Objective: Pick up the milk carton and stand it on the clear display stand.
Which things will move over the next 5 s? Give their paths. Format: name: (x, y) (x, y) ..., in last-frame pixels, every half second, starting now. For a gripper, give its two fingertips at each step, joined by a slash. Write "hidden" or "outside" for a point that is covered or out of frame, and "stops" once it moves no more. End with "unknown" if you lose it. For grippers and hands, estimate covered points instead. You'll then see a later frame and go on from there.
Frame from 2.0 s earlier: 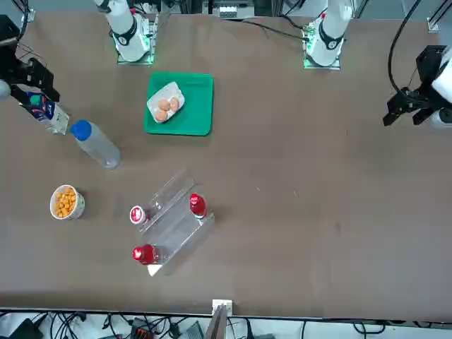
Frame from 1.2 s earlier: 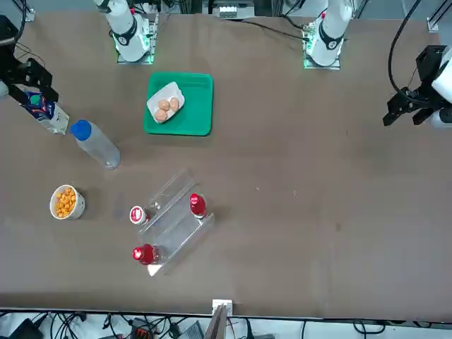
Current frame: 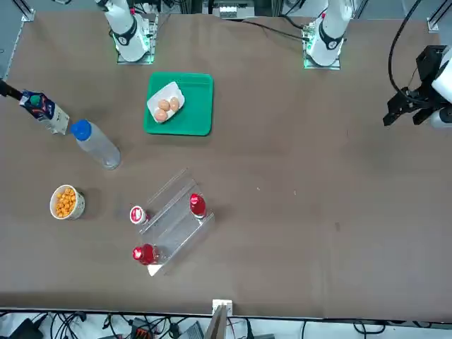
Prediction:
left gripper: (22, 97)/(0, 86) (17, 103)/(4, 80) (18, 100)/(11, 73) (23, 104)/(19, 77) (26, 105)/(25, 78) (29, 106)/(29, 82) (32, 109)/(32, 85) (35, 112)/(36, 88) (38, 114)/(40, 91) (39, 115)/(41, 94) (40, 116)/(42, 97)

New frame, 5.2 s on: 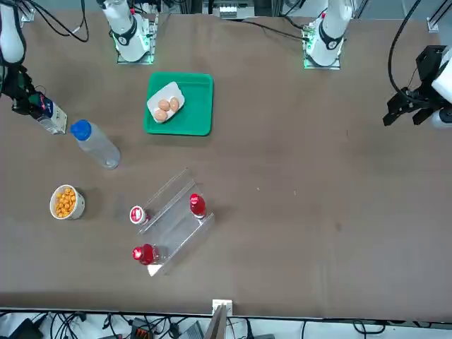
blue and white milk carton: (45, 113) (35, 109) (14, 110) (21, 137) (43, 152) (82, 164) (114, 175) (137, 183) (151, 186) (159, 188) (162, 191)
left gripper: (40, 116)/(43, 98) (29, 112)/(32, 95) (5, 113)/(8, 95) (12, 131)/(18, 119) (34, 144)/(45, 134) (70, 157)/(85, 149) (101, 171)/(116, 161) (124, 181)/(138, 169) (140, 186)/(152, 173) (149, 189)/(160, 176) (153, 192)/(165, 179)

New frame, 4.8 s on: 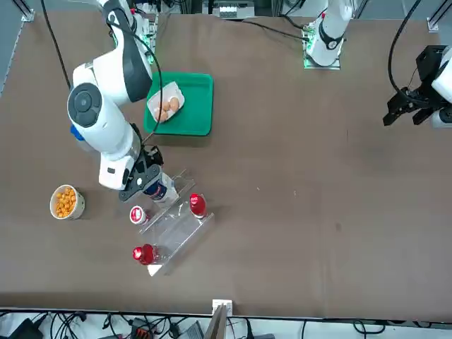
blue and white milk carton: (161, 189) (164, 194) (165, 198) stops
left gripper: (151, 190)/(162, 177) (155, 195)/(167, 182) (155, 198)/(168, 185) (157, 202)/(169, 189) (157, 203)/(170, 189) (157, 203)/(170, 189) (156, 202)/(172, 187) (154, 202)/(174, 185) (152, 201)/(175, 182) (148, 198)/(172, 178) (141, 192)/(167, 173)

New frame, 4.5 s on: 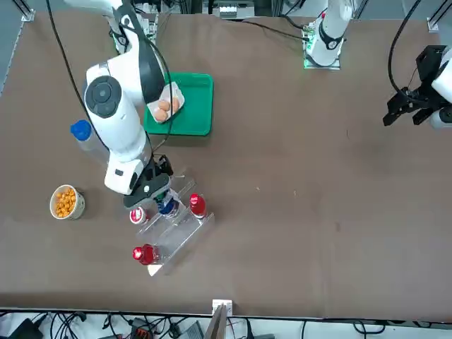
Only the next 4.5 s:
left gripper: (148, 198)/(172, 178) (141, 192)/(167, 173) (133, 186)/(161, 169) (102, 169)/(131, 158) (78, 152)/(102, 148) (72, 140)/(76, 139) (66, 128)/(51, 130) (63, 117)/(32, 121) (67, 111)/(37, 115) (71, 105)/(41, 109)

